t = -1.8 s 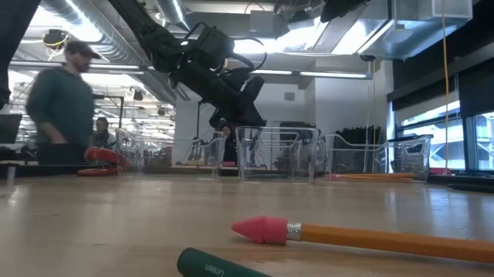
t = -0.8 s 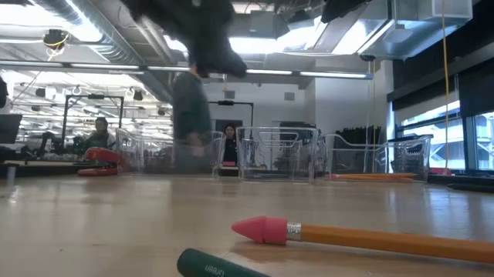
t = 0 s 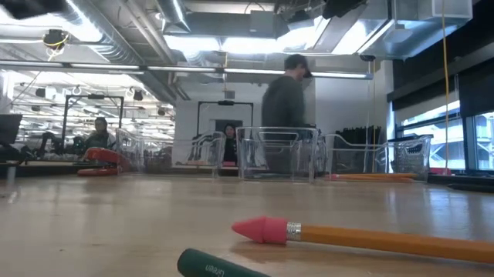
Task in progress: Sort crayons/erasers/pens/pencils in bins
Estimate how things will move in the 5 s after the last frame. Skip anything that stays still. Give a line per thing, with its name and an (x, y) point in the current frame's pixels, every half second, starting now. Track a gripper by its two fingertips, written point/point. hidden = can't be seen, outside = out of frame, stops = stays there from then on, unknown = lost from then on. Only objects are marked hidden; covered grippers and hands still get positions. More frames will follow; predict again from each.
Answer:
robot's right gripper: (325, 16)/(325, 16) (325, 16)/(324, 16) (320, 17)/(320, 18) (319, 19)/(319, 19) (325, 7)/(325, 8) outside stops

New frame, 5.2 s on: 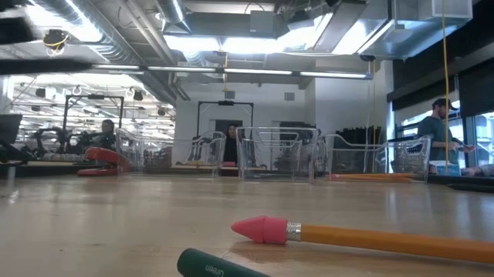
black pen: (39, 67) (127, 43) (175, 74) (184, 95) (186, 132) (181, 157) (178, 170) stops
robot's left gripper: outside (144, 44)/(145, 43) (182, 73)/(182, 73) (191, 91)/(192, 91) (190, 131)/(190, 131) (185, 157)/(185, 157) (185, 157)/(186, 159) (189, 123)/(192, 124) (205, 53)/(206, 48) outside (167, 6)/outside
robot's right gripper: outside outside (313, 11)/(313, 11) (308, 21)/(308, 21) (308, 21)/(308, 21) (308, 21)/(308, 21) (308, 21)/(308, 21) (309, 21)/(309, 21) (361, 23)/(361, 24) outside outside

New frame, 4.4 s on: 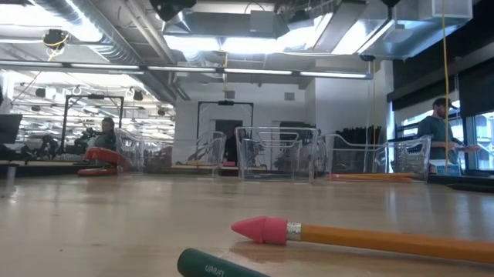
orange pencil with pink eraser cap: (370, 239) (370, 239) (370, 239) (370, 239) (370, 239) (370, 239) (370, 239) (370, 239) (370, 237) (367, 223) (359, 185)
robot's left gripper: (192, 3)/outside (167, 7)/outside (166, 3)/outside outside outside outside outside stops
robot's right gripper: outside outside outside (293, 21)/(292, 22) (279, 7)/(271, 26) outside (252, 75)/(237, 102) (251, 213)/(239, 209) (266, 257)/(253, 243) (263, 253)/(261, 251) (263, 252)/(261, 250)

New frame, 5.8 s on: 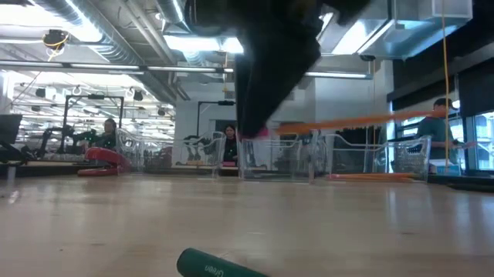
orange pencil with pink eraser cap: (346, 123) (332, 63) (334, 39) (349, 64) (364, 114) (370, 140) (370, 146) (370, 156) (369, 169) (369, 176) (369, 176)
robot's left gripper: outside outside outside (180, 18)/(183, 12) (218, 39)/(224, 36) (227, 35)/(233, 32) (230, 34)/(236, 31) (230, 34)/(236, 31) (223, 35)/(228, 31) (201, 27)/(202, 18) outside
robot's right gripper: (251, 139)/(249, 140) (251, 76)/(251, 77) (270, 57)/(271, 57) (302, 71)/(302, 70) (322, 123)/(322, 123) (328, 141)/(328, 140) (326, 146)/(326, 145) (326, 146)/(326, 144) (325, 101)/(325, 102) (332, 20)/(323, 29) outside

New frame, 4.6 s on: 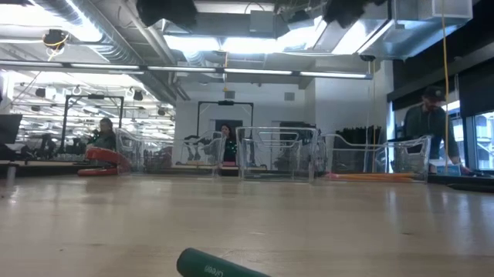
green marker: (224, 269) (224, 269) (224, 269) (224, 269) (224, 269) (247, 267) (278, 265) stops
robot's left gripper: (195, 26)/(195, 16) outside outside (215, 106)/(176, 99) (285, 129)/(246, 127) (248, 251)/outside (317, 186)/(284, 203) (307, 210)/(267, 228) (312, 212)/(279, 231) (307, 215)/(270, 236) (311, 214)/(278, 234)
robot's right gripper: (334, 12)/(324, 22) outside outside stops

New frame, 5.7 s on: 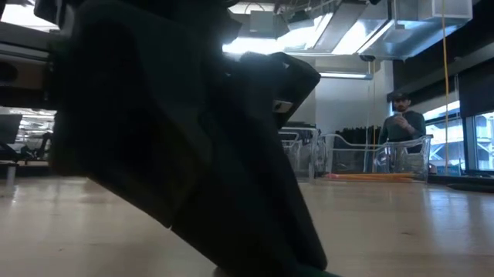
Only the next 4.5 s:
green marker: (282, 268) (307, 206) (333, 145) (307, 83) (277, 76) (260, 101) (259, 120) (264, 145) (272, 176) (272, 176)
robot's left gripper: outside outside (280, 165)/(279, 164) (282, 83)/(282, 83) (280, 71)/(280, 70) (261, 99)/(261, 99) (261, 124)/(262, 124) (261, 129)/(262, 129) (261, 125)/(264, 124) (266, 66)/(268, 63)
robot's right gripper: outside outside outside outside outside (342, 6)/(342, 8) (333, 20)/(335, 21) (332, 28)/(335, 27) (336, 26)/(338, 28) (418, 64)/(425, 68)

